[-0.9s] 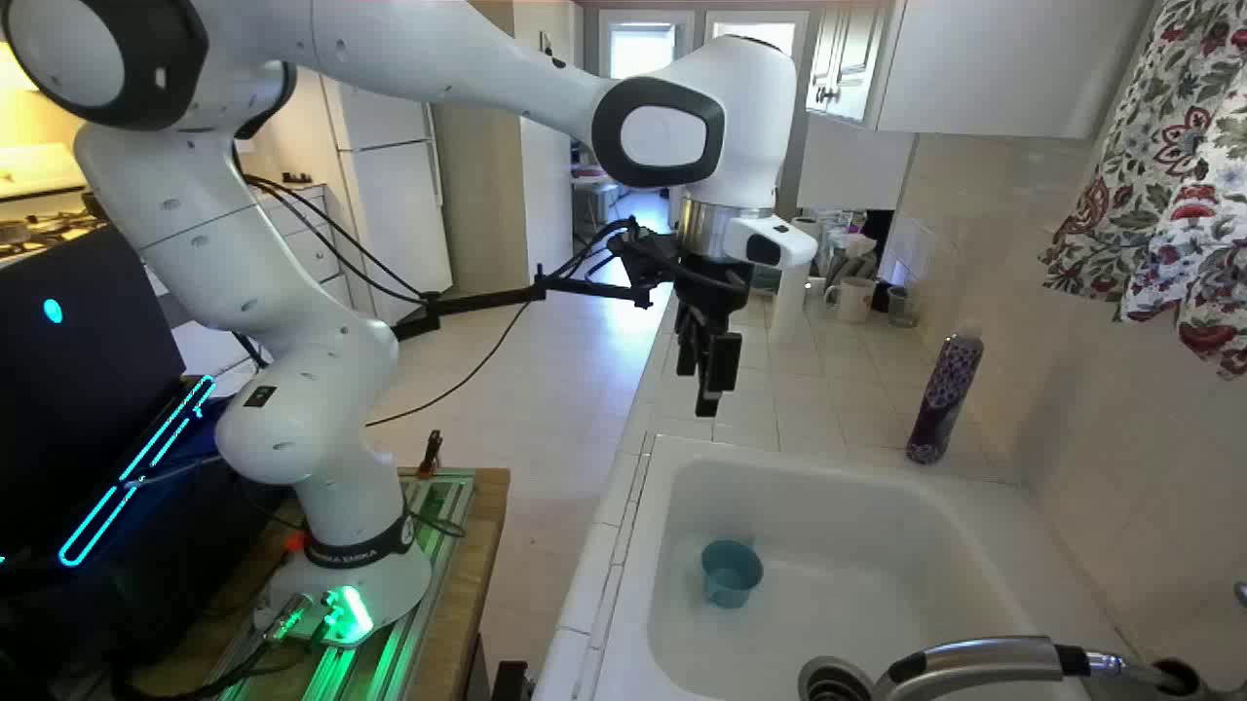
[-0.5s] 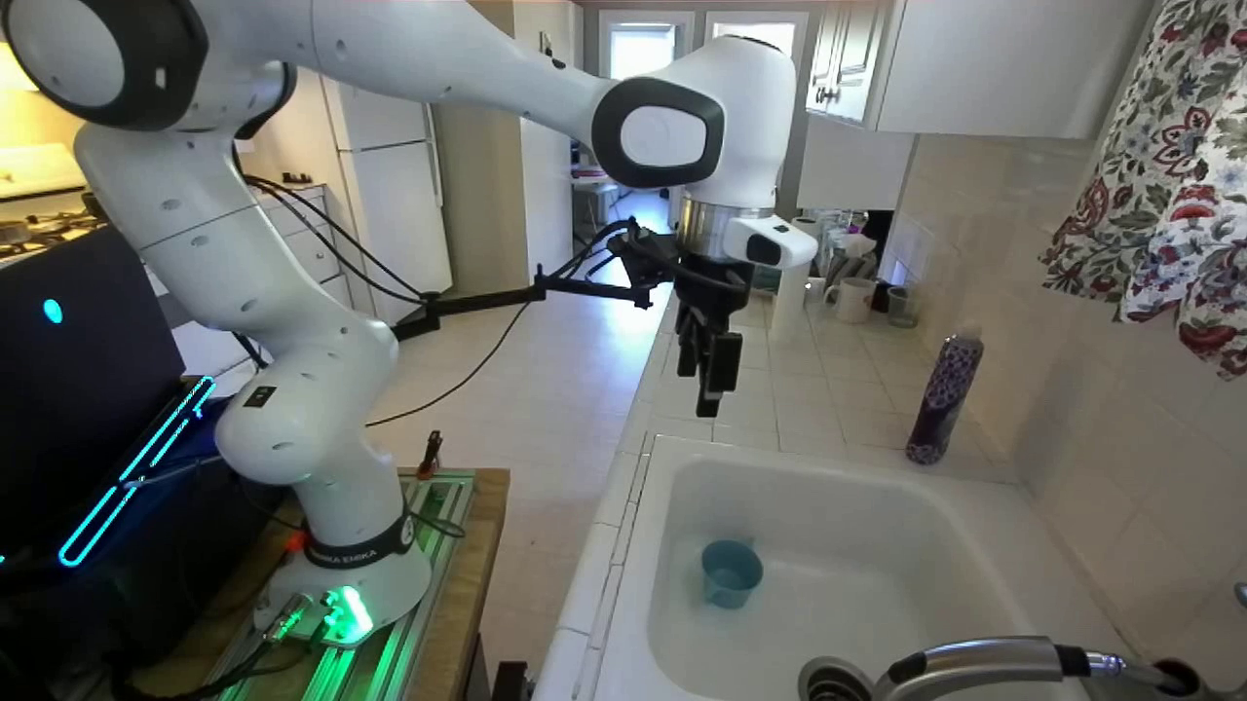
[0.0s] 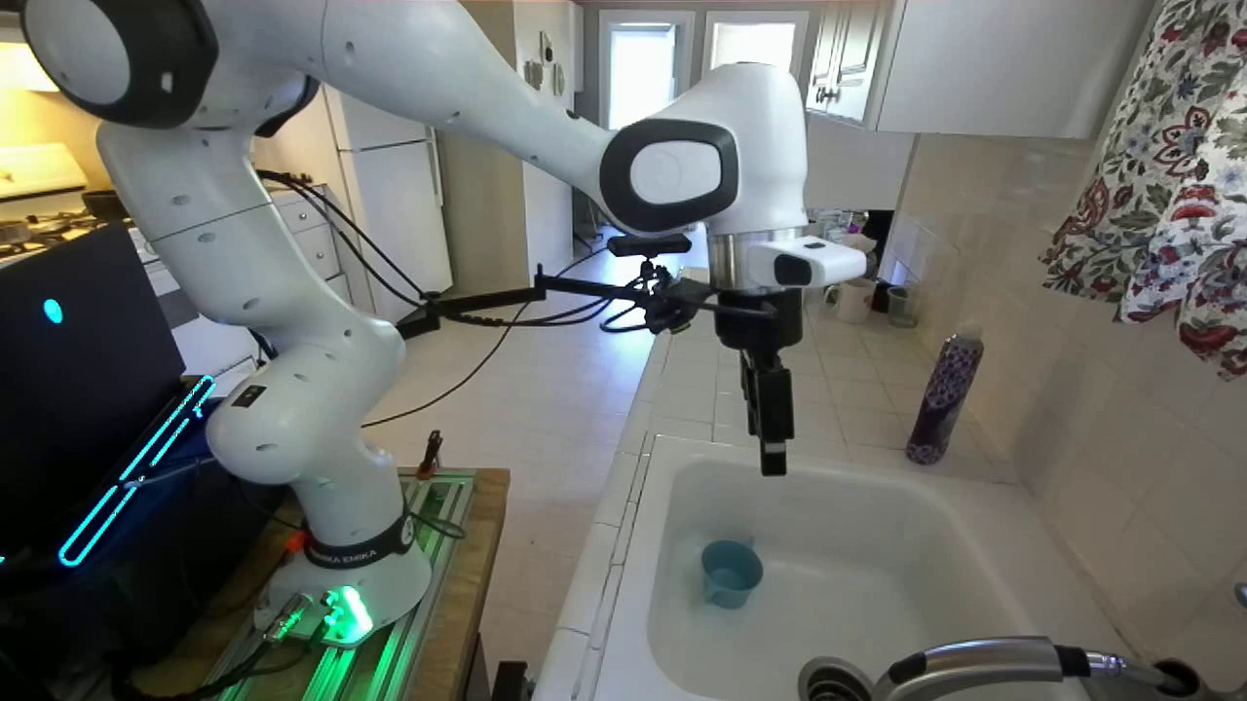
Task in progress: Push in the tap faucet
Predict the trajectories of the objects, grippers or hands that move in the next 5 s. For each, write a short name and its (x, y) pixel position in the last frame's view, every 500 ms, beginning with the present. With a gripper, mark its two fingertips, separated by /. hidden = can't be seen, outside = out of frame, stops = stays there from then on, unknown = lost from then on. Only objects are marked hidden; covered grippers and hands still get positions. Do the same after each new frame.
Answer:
gripper: (775, 475)/(763, 438) (815, 581)/(820, 536) (814, 582)/(820, 536) (849, 646)/(860, 581) (896, 688)/(897, 609) outside/(930, 643) outside/(930, 631) outside/(930, 639) outside/(931, 674) outside/(935, 683) (926, 680)/(925, 653)

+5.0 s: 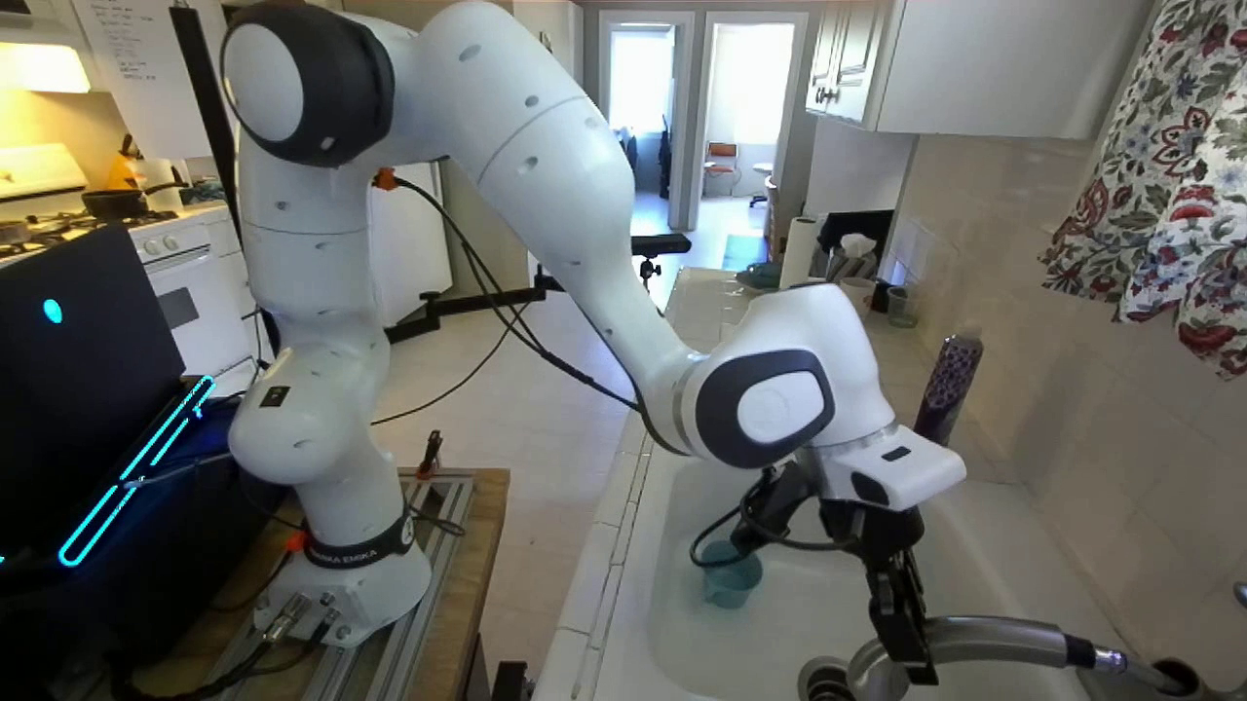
silver tap faucet: (998, 650) (1001, 616) (1017, 605) (1030, 600) (1037, 606) (1041, 614) (1046, 621) (1055, 644) (1065, 659) stops
gripper: (926, 680)/(925, 653) (938, 627)/(938, 603) (970, 616)/(970, 591) (997, 617)/(997, 591) (1009, 610)/(1012, 583) (1033, 632)/(1029, 599) (1047, 656)/(1034, 619) (1071, 684)/(1046, 642) outside/(1054, 658) outside/(1121, 676) outside/(1192, 661)

